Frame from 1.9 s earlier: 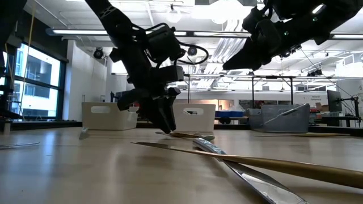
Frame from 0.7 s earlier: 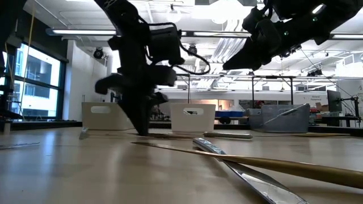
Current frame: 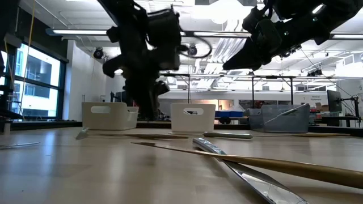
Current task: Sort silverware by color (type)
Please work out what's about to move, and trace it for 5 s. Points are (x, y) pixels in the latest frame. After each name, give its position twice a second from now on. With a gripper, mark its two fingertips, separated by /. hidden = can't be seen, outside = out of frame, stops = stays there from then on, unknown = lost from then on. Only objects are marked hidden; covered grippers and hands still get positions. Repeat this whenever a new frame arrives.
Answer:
gold knife: (140, 136) (144, 136) (143, 136) (130, 135) (135, 118) (161, 125) (167, 132) (169, 133) (167, 134) (160, 133) (153, 133)
silver knife with thick handle: (211, 135) (211, 135) (211, 135) (211, 135) (211, 135) (216, 132) (222, 133) stops
robot's left gripper: (154, 120)/(153, 120) (182, 130)/(174, 132) (171, 148)/(166, 150) (166, 139)/(166, 139) (177, 100)/(177, 100) (172, 46)/(172, 46) (164, 63)/(164, 63) (155, 90)/(155, 90) (149, 98)/(149, 98) (150, 97)/(150, 97) (146, 102)/(146, 102)
robot's right gripper: (223, 67)/(223, 67) (223, 67)/(223, 67) (223, 68)/(223, 68) (223, 68)/(223, 68) (225, 66)/(225, 66) (225, 65)/(225, 65) (221, 79)/(221, 79) (192, 111)/(197, 114) (167, 127)/(174, 128) (174, 142)/(180, 141) (188, 150)/(188, 150)

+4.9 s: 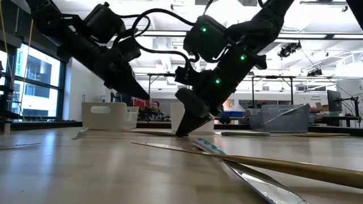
gold knife: (154, 133) (146, 133) (142, 133) (141, 133) (139, 132) (133, 112) (130, 76) (124, 90) (121, 100) (118, 107) (116, 114)
robot's left gripper: (149, 99)/(149, 99) (124, 124)/(121, 125) (120, 127)/(116, 128) (115, 137)/(111, 138) (109, 137)/(109, 137) (112, 116)/(112, 116) (112, 76)/(112, 76) (110, 96)/(110, 96) (106, 107)/(106, 107) (103, 112)/(103, 112) (105, 109)/(106, 109)
robot's right gripper: (188, 149)/(188, 149) (188, 150)/(188, 150) (187, 150)/(187, 150) (187, 149)/(187, 149) (186, 149)/(186, 149) (186, 120)/(188, 117) (189, 109)/(191, 106) stops

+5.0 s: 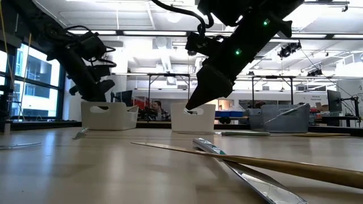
slim gray knife: hidden hidden hidden hidden hidden hidden hidden hidden hidden (296, 85) (208, 68)
robot's left gripper: (105, 109)/(106, 109) (123, 83)/(123, 83) (124, 67)/(124, 67) (115, 63)/(115, 63) (113, 63)/(113, 63) (110, 69)/(110, 69) (109, 78)/(109, 78) stops
robot's right gripper: (188, 108)/(190, 105) (207, 102)/(208, 99) (227, 100)/(227, 100) (265, 102)/(264, 103) outside outside outside outside outside (292, 83)/(292, 83) (196, 68)/(196, 68)

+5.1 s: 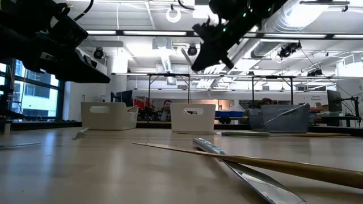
silver knife with thick handle: (223, 134) (223, 134) (223, 134) (223, 134) (223, 134) (223, 134) (223, 134) (223, 133) (222, 133) (225, 132) (232, 130)
slim gray knife: (193, 67) (188, 87) (187, 103) (194, 113) stops
robot's left gripper: (109, 80)/(109, 80) (109, 80)/(109, 80) (109, 80)/(109, 80) (109, 81)/(109, 81) (109, 81)/(109, 81) (105, 87)/(105, 87) (105, 88)/(105, 88) (112, 92)/(112, 92) stops
robot's right gripper: (193, 70)/(193, 70) (187, 89)/(187, 89) (186, 105)/(187, 106) (184, 90)/(186, 90) (199, 86)/(199, 86) (233, 91)/(233, 91) (245, 94)/(245, 94) (238, 123)/(242, 123) (239, 139)/(243, 138) (243, 141)/(244, 141) (245, 125)/(245, 125)

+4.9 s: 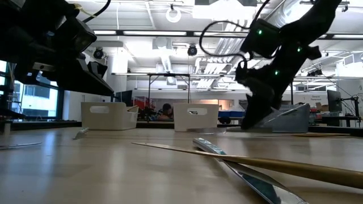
silver knife with thick handle: (230, 130) (239, 131) (241, 133) (243, 134) (233, 133) (233, 132) (243, 132) (249, 133) (252, 134) (255, 134) (255, 134)
gold knife: (303, 135) (303, 135) (303, 135) (305, 135) (294, 134) (289, 134) stops
robot's right gripper: (243, 128)/(244, 128) (252, 129)/(252, 129) (255, 134)/(256, 134) (256, 135)/(258, 134) (251, 143)/(252, 142) (245, 131)/(245, 131) (255, 126)/(255, 126) (270, 134)/(270, 134) (268, 133)/(270, 131) (288, 134)/(288, 130) (295, 145)/(295, 143)

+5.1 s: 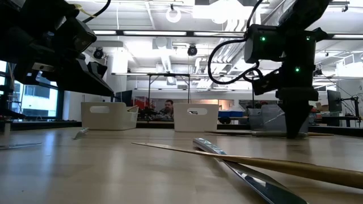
silver knife with thick handle: (255, 133) (242, 114) (275, 90) (280, 99) (284, 105) (283, 107) (282, 113) (282, 116) stops
robot's right gripper: (295, 145)/(295, 144) (275, 119)/(275, 119) (299, 93)/(299, 93) (303, 97)/(303, 97) (307, 102)/(307, 102) (304, 103)/(305, 102) (298, 98)/(299, 97) (285, 94)/(287, 93) (261, 93)/(263, 92) (269, 110)/(270, 110) (272, 120)/(272, 119)

